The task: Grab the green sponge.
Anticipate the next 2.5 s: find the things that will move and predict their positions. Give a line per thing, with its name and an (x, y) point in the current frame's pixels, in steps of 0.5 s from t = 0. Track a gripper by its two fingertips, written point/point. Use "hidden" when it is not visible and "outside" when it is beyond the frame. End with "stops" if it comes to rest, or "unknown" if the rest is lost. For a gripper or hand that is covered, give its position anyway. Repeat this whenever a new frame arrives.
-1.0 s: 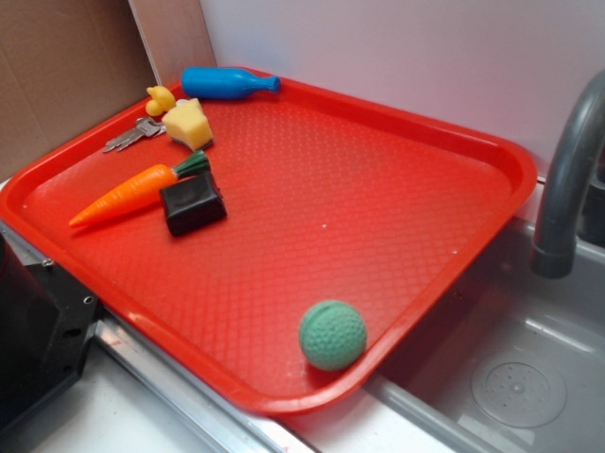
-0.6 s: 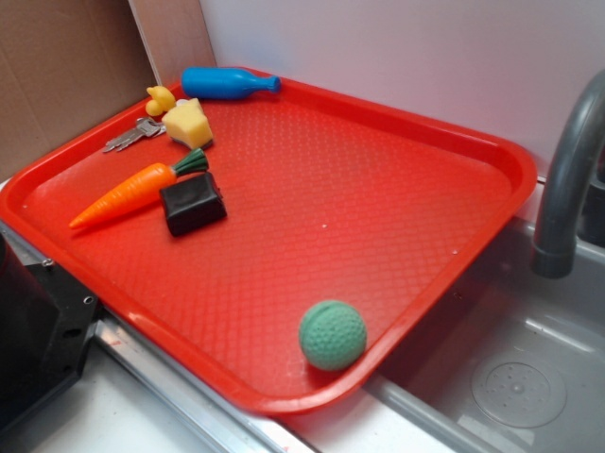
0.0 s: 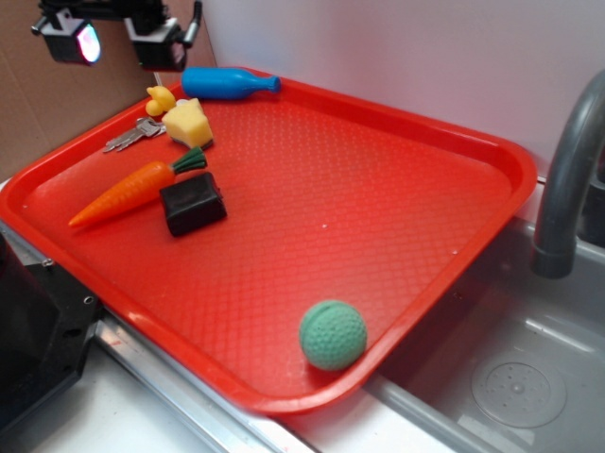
yellow and green sponge: (188, 125) (188, 125) (185, 109) (177, 70) (169, 31) (163, 0)
black robot gripper: (78, 62)/(159, 69) (134, 100)/(212, 81) (157, 112)/(226, 94) (154, 72)/(214, 63) (151, 32)/(202, 32) (148, 0)/(192, 7)

